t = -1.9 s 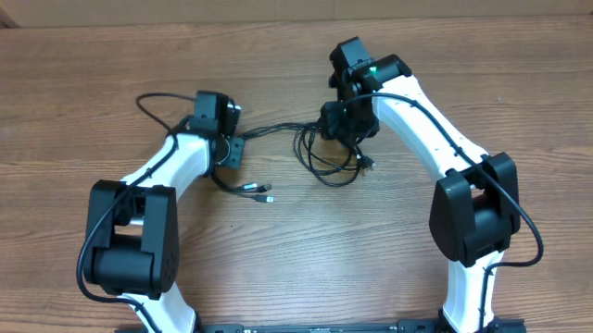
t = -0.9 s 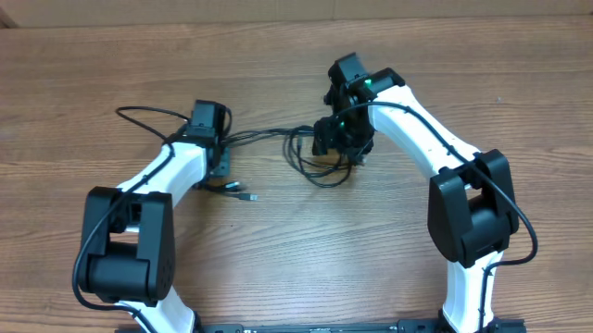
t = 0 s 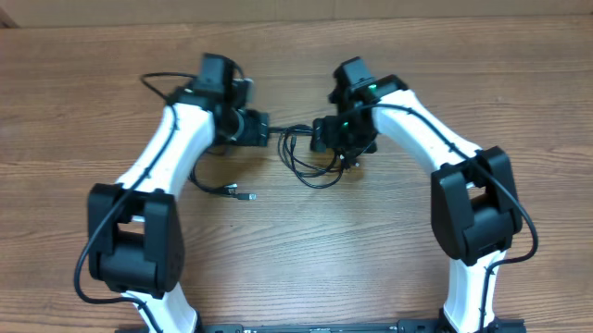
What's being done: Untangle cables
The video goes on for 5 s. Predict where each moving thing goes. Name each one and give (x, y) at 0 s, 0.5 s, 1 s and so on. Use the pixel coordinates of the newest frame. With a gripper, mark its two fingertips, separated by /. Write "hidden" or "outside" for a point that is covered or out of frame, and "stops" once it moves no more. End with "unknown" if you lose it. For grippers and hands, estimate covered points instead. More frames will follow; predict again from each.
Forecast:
robot's left gripper: (240, 136)/(272, 136) (268, 144)/(296, 146) (269, 143)/(293, 144) (278, 142)/(287, 143) (277, 140)/(292, 144) (286, 140)/(289, 141) (290, 144)/(290, 144) (281, 140)/(281, 140) (282, 141)/(282, 141) (282, 141)/(282, 141) (277, 143)/(278, 143)
robot's right gripper: (316, 147)/(350, 148) (341, 141)/(378, 149) (341, 145)/(378, 152) (337, 160)/(374, 165) (333, 163)/(370, 169) (332, 164)/(365, 170) (333, 160)/(357, 166) (333, 170)/(358, 183) (314, 180)/(344, 192) (322, 181)/(346, 191) (353, 191)/(380, 198)

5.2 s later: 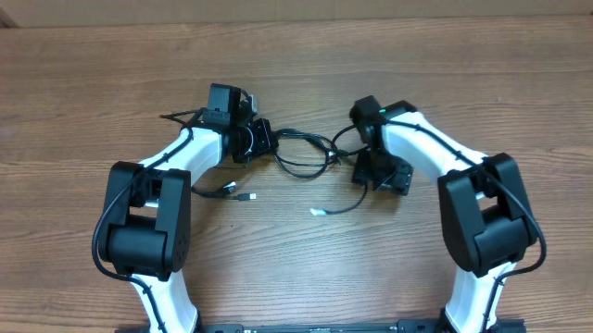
tangled black cables: (287, 162) (291, 160) (297, 163) (309, 170) (313, 173) (311, 172) (308, 172) stops
robot's left gripper: (276, 143)/(277, 143) (276, 145)/(277, 145) (288, 145)/(288, 145) (311, 152)/(311, 152) (313, 152)/(313, 152) (311, 151)/(311, 151) (298, 146)/(312, 150) (287, 137)/(302, 137) (283, 142)/(298, 141) (282, 139)/(294, 137) (266, 131)/(269, 130)
robot's right gripper: (366, 186)/(396, 192) (367, 154)/(402, 166) (366, 154)/(404, 168) (371, 139)/(394, 161) (355, 165)/(366, 171) (321, 164)/(340, 171) (306, 155)/(334, 168) (304, 150)/(331, 162) (299, 148)/(325, 158) (293, 155)/(317, 164) (293, 156)/(312, 162)

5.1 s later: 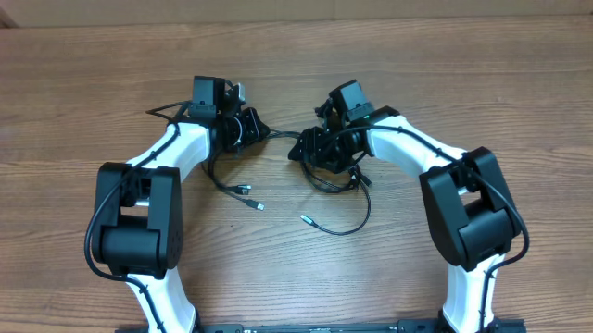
tangled black cables: (304, 171) (304, 171) (304, 171) (304, 171) (294, 171) (294, 165) (308, 162) (337, 165) (320, 165) (303, 165) (303, 161)
robot's left gripper: (267, 131)/(269, 130) (264, 130)/(264, 130) (271, 126)/(271, 125) (268, 130)/(268, 129) (268, 129)/(268, 129) (267, 130)/(267, 130) (253, 129)/(253, 129) (245, 129)/(248, 127) (276, 130)/(284, 116) (306, 138)/(312, 116) (305, 128)/(304, 118)
robot's right gripper: (291, 158)/(310, 163) (285, 162)/(305, 165) (286, 162)/(304, 165) (286, 161)/(304, 164) (287, 153)/(287, 153) (299, 136)/(299, 136) (342, 125)/(342, 125) (369, 149)/(369, 149) (334, 137)/(334, 137) (315, 147)/(315, 147) (319, 147)/(319, 147)

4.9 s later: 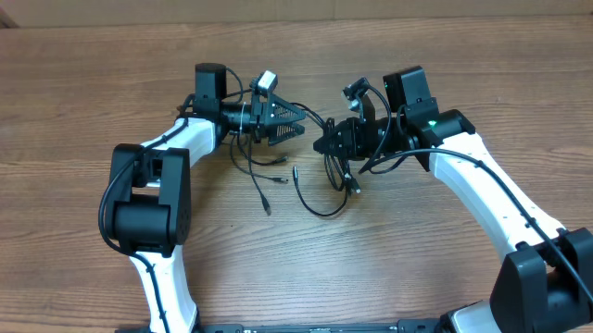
tangled black cables: (303, 161) (302, 161) (295, 164) (290, 168) (290, 167) (293, 167) (302, 160) (314, 152) (322, 150) (316, 153) (309, 156)
robot's left gripper: (305, 129)/(305, 116) (306, 131)/(306, 115) (312, 134)/(314, 117) (313, 126)/(313, 125) (310, 124)/(311, 124) (295, 118)/(295, 118) (283, 114)/(283, 114) (284, 115)/(284, 114) (284, 114)/(284, 114) (261, 107)/(261, 107) (260, 107)/(260, 107)
robot's right gripper: (318, 147)/(318, 147) (314, 146)/(314, 146) (300, 152)/(300, 152) (290, 158)/(291, 158) (323, 164)/(323, 164) (360, 165)/(360, 165) (394, 166)/(394, 166) (426, 158)/(426, 158) (434, 158)/(441, 163) (445, 159)/(463, 173) (403, 152)/(424, 163)

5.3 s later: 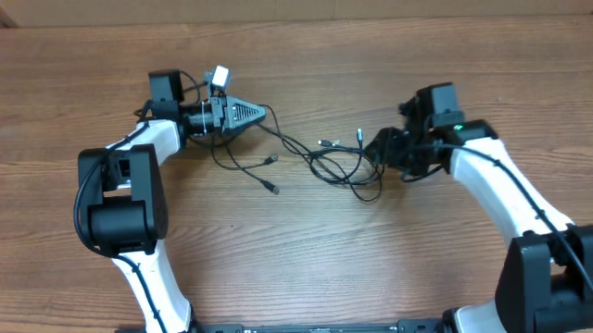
tangled black cables: (305, 157) (301, 159) (296, 161) (293, 161) (292, 160) (294, 159) (299, 165) (300, 171) stops
robot's left gripper: (265, 114)/(265, 111) (241, 144)/(260, 121) (240, 138)/(273, 122) (311, 136)/(325, 134) (298, 158)/(298, 158) (298, 158)/(298, 158) (299, 164)/(300, 163) (291, 160)/(305, 158) (284, 162)/(285, 162) (287, 162)/(287, 162) (298, 162)/(298, 162)
robot's right gripper: (368, 154)/(388, 160) (358, 163)/(378, 168) (357, 156)/(380, 161) (356, 155)/(381, 160) (345, 143)/(369, 146) (356, 119)/(383, 121) (372, 166)/(379, 167) (357, 184)/(357, 184) (348, 181)/(372, 187) (343, 147)/(363, 150) (350, 163)/(362, 165)

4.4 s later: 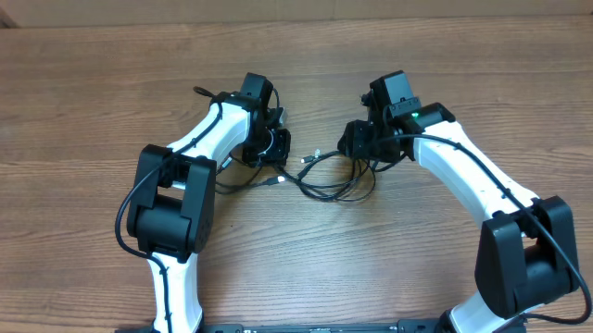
robot's left gripper: (286, 162)/(286, 162) (295, 162)/(295, 162) (301, 163)/(301, 163) (294, 169)/(295, 169) (298, 171)/(298, 171) (298, 170)/(298, 170) (298, 170)/(298, 170) (299, 169)/(299, 169) (302, 169)/(303, 169) (299, 168)/(302, 168) (296, 175)/(305, 173)
robot's right gripper: (342, 147)/(363, 149) (347, 160)/(363, 161) (363, 168)/(370, 169) (356, 159)/(378, 162) (342, 148)/(369, 150) (359, 139)/(385, 138) (365, 150)/(386, 148) (371, 149)/(379, 148) (372, 144)/(372, 144) (401, 151)/(401, 151) (380, 156)/(380, 156)

